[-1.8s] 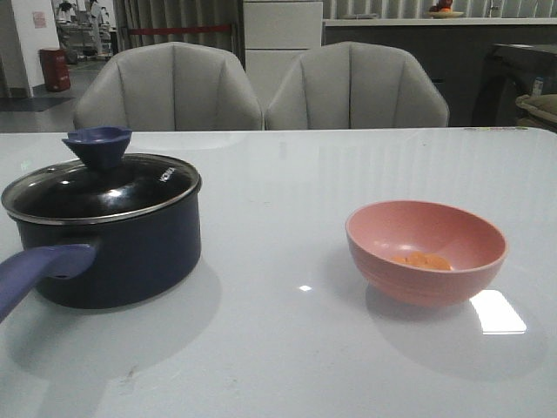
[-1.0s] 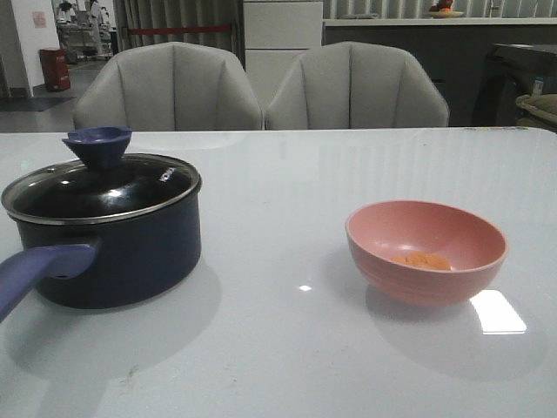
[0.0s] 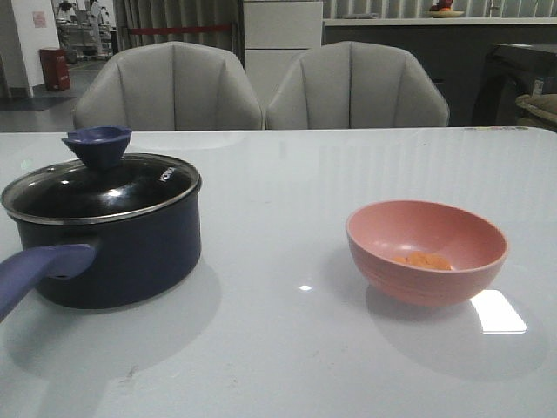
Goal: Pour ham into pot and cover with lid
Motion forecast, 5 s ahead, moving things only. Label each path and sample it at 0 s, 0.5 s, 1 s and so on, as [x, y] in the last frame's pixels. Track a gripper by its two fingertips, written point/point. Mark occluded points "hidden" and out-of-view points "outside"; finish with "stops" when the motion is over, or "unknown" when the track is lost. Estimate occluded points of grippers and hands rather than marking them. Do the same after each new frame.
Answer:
glass lid with blue knob: [101, 180] [101, 180] [101, 180] [101, 180] [101, 180] [101, 180] [101, 180] [101, 180] [101, 180] [102, 180] [82, 148]
left gripper: outside outside outside outside [4, 83]/[62, 82] [44, 121]/[131, 119] [59, 154]/[148, 151] [56, 165]/[146, 159] [63, 166]/[143, 159] [68, 164]/[144, 158] [48, 127]/[123, 124]

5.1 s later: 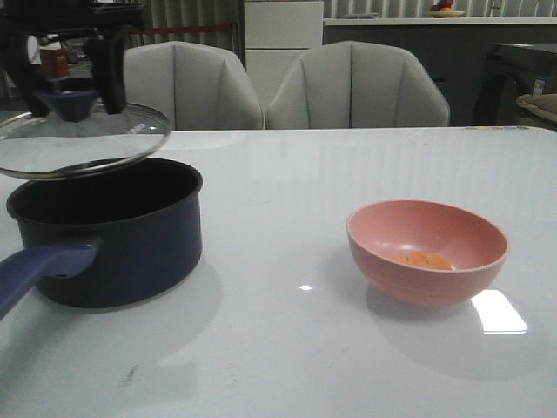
glass lid with blue knob: [74, 137] hidden hidden [3, 253] [1, 214] [1, 225] [2, 255] stops

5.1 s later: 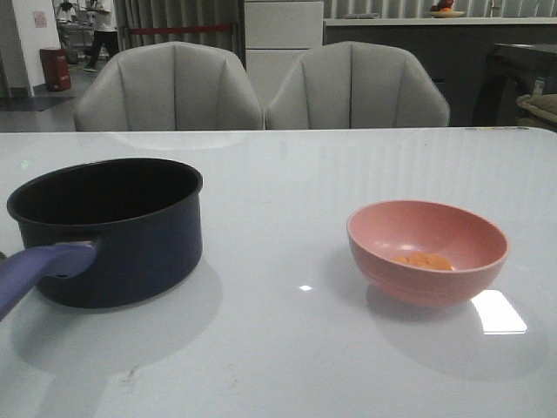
pink bowl: [426, 252] [426, 252] [426, 252] [426, 252] [428, 252] [400, 208] [306, 147] [165, 93] [96, 71] [102, 67] [112, 83]
orange ham slices: [423, 262] [423, 262] [423, 262] [423, 262] [424, 262] [399, 222] [310, 173] [179, 138] [113, 140] hidden hidden
right gripper: outside outside outside [463, 238]/[517, 242] [466, 266]/[497, 275] [442, 220]/[462, 225] [339, 162]/[356, 169] [185, 113]/[198, 126] [109, 107]/[121, 120] [105, 106]/[119, 120] [112, 82]/[125, 93]

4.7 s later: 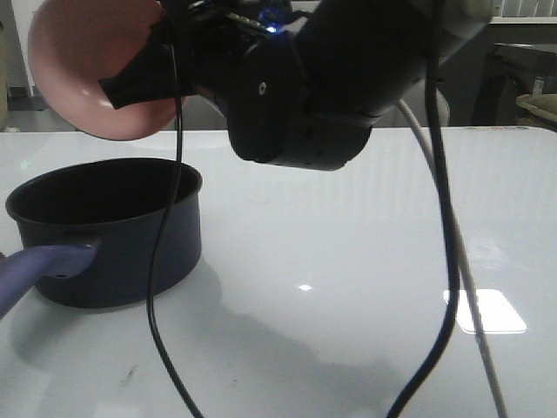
pink bowl: [111, 63] [113, 101] [305, 131] [412, 176] [436, 223] [430, 244] stops
right gripper: [107, 95]/[121, 111] [116, 71]/[129, 77] [330, 122]/[351, 131] [448, 177]/[471, 186] [468, 223]/[501, 227] [467, 195]/[518, 196] [496, 119]/[544, 121] outside outside outside outside

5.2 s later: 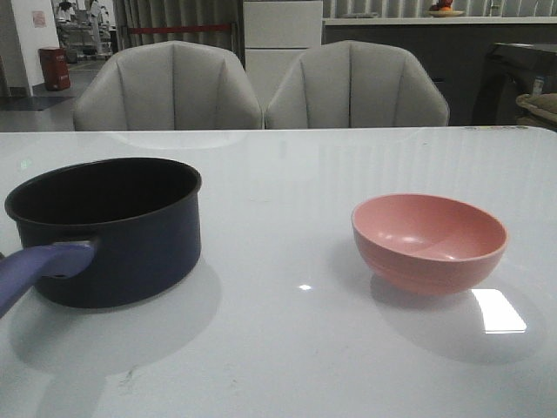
glass lid with blue knob: [2, 256] [2, 256] [2, 256] [3, 252] [5, 214] [17, 141] [74, 151] [108, 169] [100, 171] [98, 174] [100, 179]
left gripper: outside outside outside outside outside outside [31, 128]/[105, 127] [72, 148]/[142, 148] [64, 151]/[134, 152] [63, 152]/[133, 154] [57, 119]/[131, 119]

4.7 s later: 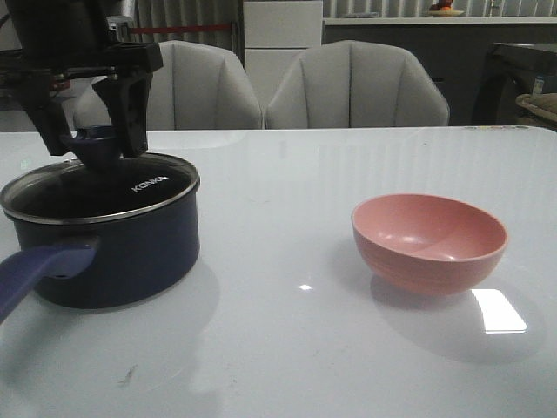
left gripper: [59, 153]/[134, 155] [55, 88]/[128, 88] outside outside outside outside outside outside outside outside outside

